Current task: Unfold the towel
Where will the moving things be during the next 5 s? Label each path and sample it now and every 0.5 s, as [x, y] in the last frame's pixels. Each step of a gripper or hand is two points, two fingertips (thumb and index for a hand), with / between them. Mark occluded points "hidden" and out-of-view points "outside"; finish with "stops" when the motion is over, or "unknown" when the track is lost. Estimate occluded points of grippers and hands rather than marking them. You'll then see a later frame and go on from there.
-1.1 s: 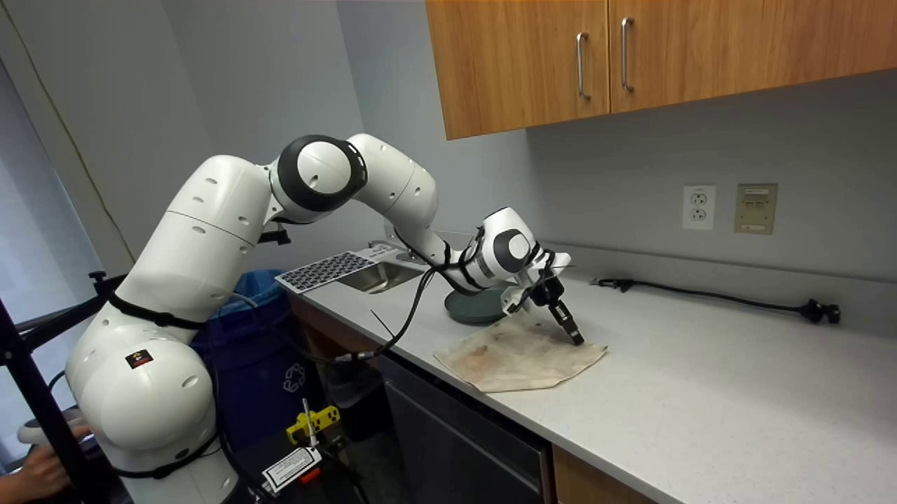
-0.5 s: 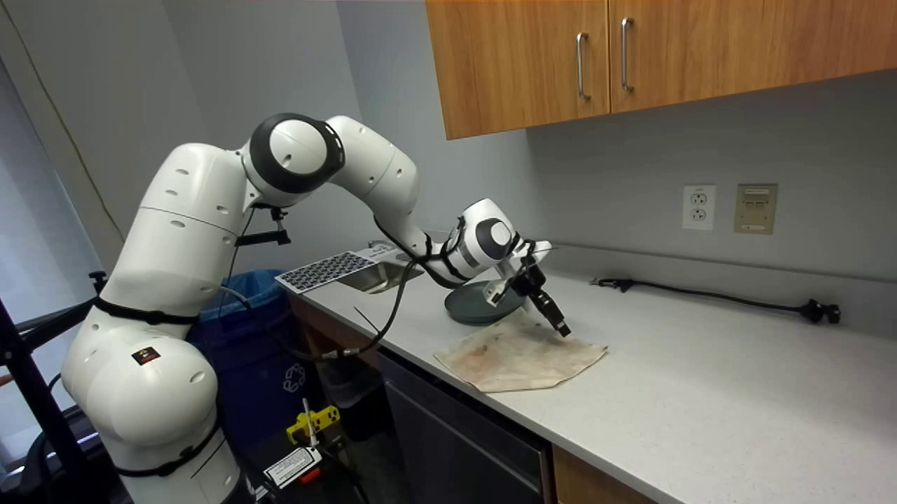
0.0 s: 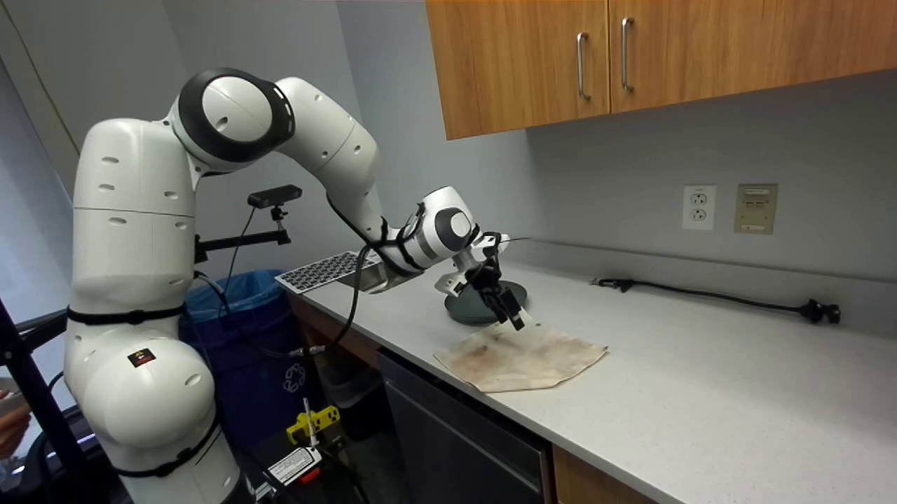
stained beige towel: [521, 356] [521, 356] [521, 356] [528, 354] [539, 351] [545, 349] stops
human hand: [8, 396]/[28, 410] [40, 416]/[67, 415] [59, 429]/[82, 434] [76, 447]/[99, 456] [84, 454]/[107, 465] [86, 454]/[108, 466] [71, 425]/[90, 439] outside outside outside outside
gripper: [520, 327]/[504, 321] [512, 339]/[505, 336] [510, 349]/[509, 349] [517, 349]/[517, 349] [534, 345]/[534, 345] [550, 332]/[550, 332] [553, 329]/[553, 329] [549, 322]/[549, 322] [523, 316]/[523, 316] [488, 302]/[488, 302] [460, 291]/[451, 290]

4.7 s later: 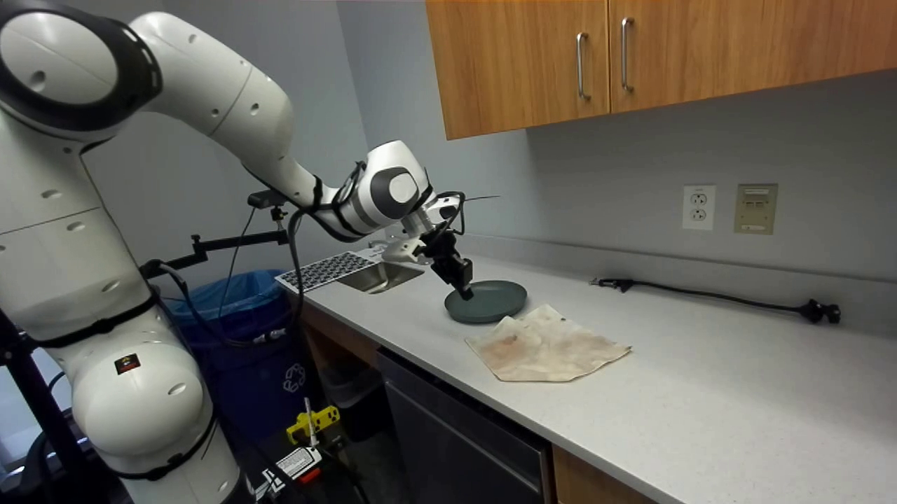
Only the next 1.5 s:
gripper: [471, 297]/[469, 297] [454, 285]/[439, 284] [452, 277]/[430, 276] [450, 279]/[428, 278]

